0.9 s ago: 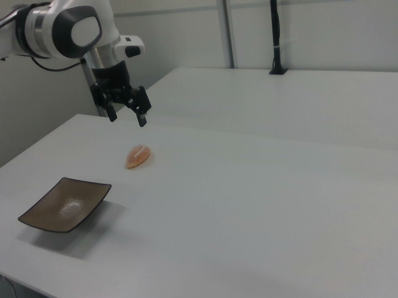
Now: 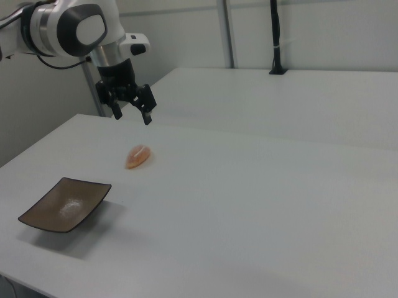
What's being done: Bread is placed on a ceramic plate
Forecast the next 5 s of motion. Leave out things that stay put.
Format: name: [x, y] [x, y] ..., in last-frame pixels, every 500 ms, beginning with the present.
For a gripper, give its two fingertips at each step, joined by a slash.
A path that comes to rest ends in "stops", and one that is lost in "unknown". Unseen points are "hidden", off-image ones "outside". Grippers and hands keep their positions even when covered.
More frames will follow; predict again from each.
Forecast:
oval bread roll: [138, 156] [138, 156] [138, 156] [138, 156] [138, 156] [138, 156] [138, 156] [138, 156] [138, 156] [137, 151] [131, 138]
gripper: [149, 123]/[122, 118] [140, 122]/[112, 118] [143, 113]/[117, 111] [142, 122]/[117, 119] [134, 133]/[111, 129] [144, 144]/[123, 142] [143, 151]/[122, 149] [149, 153]/[130, 151] [147, 157]/[129, 156] [142, 156]/[136, 155] [140, 138]/[134, 137]

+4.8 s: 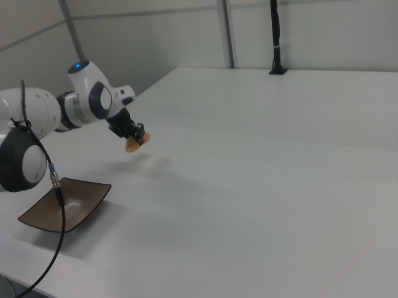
oval bread roll: [137, 142] [119, 131] [97, 142] [74, 166] [63, 183] [64, 193] [65, 203] [66, 207] stops
gripper: [142, 144]/[137, 143] [126, 133]/[120, 132] [99, 138]/[92, 137] [76, 169]/[69, 169] [61, 193]/[54, 193] [65, 203]/[58, 203] [71, 204]/[58, 204] [76, 200]/[52, 200] [85, 165]/[62, 164] [110, 131]/[88, 127] [140, 124]/[117, 118]

